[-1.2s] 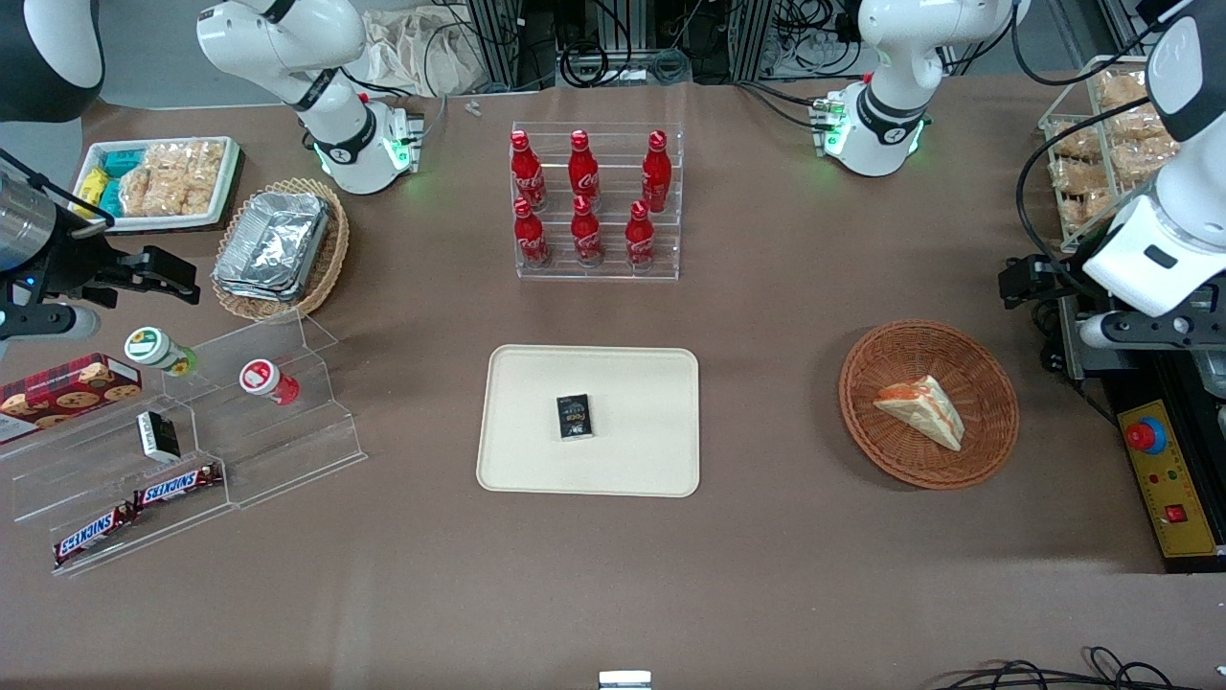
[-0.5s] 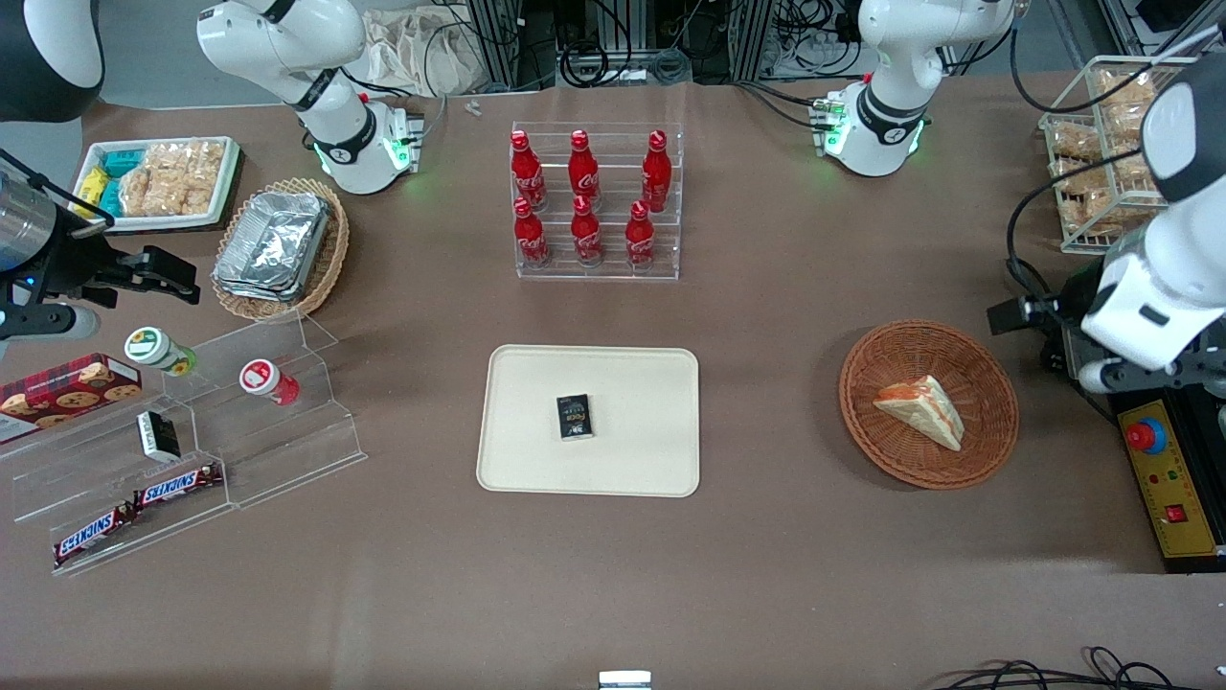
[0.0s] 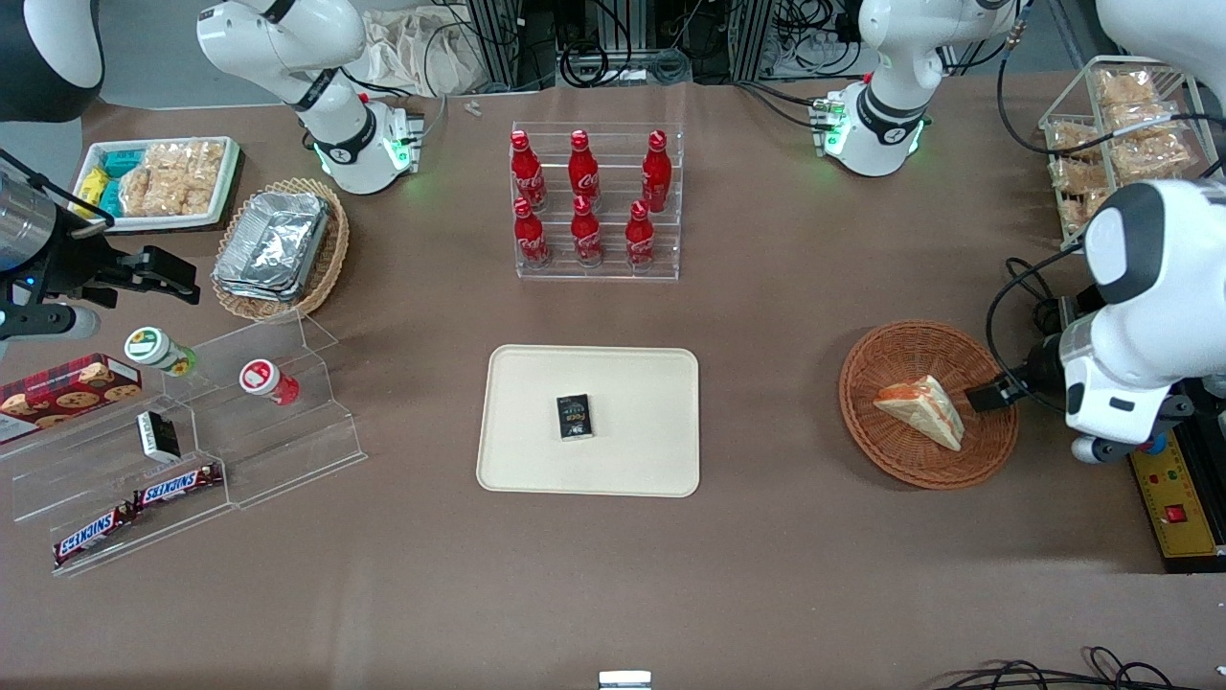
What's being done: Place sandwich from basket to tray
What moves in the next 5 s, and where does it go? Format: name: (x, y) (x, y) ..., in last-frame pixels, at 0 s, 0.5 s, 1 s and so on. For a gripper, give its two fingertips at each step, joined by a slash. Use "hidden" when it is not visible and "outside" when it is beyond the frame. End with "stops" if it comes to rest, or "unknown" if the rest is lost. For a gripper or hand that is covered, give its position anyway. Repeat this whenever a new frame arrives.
wrapped triangular sandwich: (923, 410) (923, 410) (923, 410) (923, 416) (923, 425) (893, 421) (872, 418) hidden hidden hidden (672, 426)
gripper: (977, 408)/(1030, 377) (958, 455)/(992, 413) (922, 440)/(953, 399) (910, 427)/(939, 390) (927, 438)/(936, 421) (954, 429)/(961, 419) (824, 413)/(836, 408) (688, 424)/(700, 423) (670, 425)/(681, 425) (662, 417)/(683, 416) (681, 418)/(740, 410)

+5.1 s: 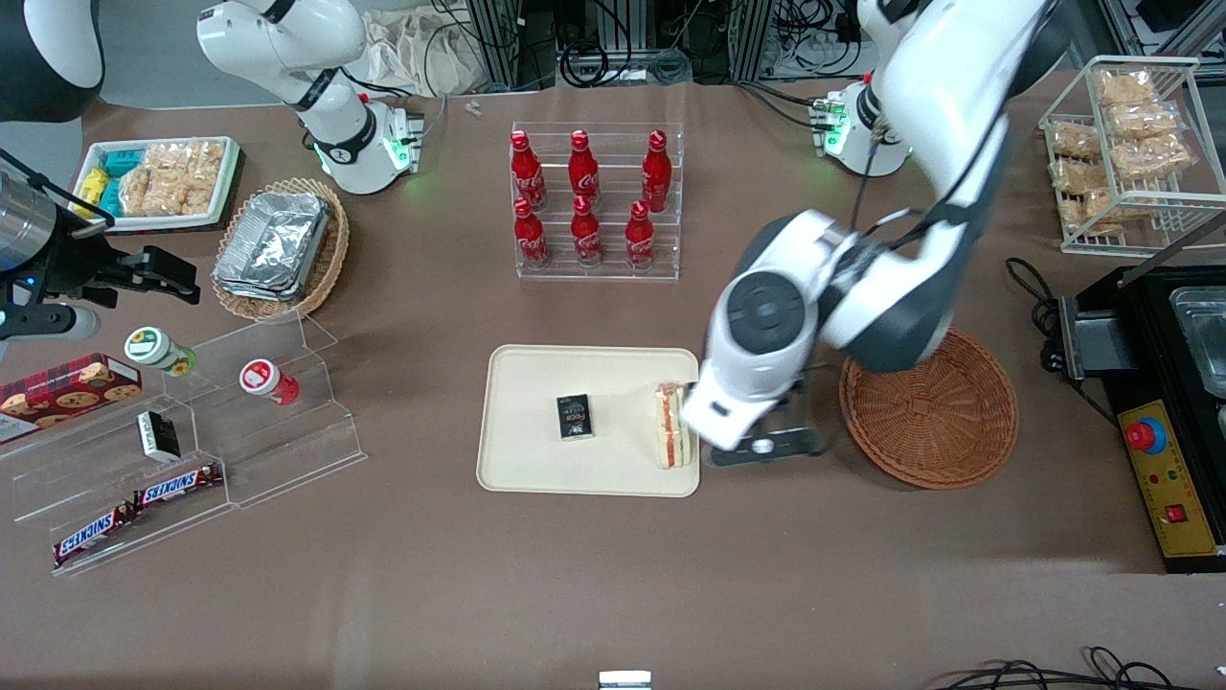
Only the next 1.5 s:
gripper: (709, 416)/(772, 405) (895, 375)/(966, 358) (978, 313)/(1051, 299) (1023, 304)/(1096, 292)

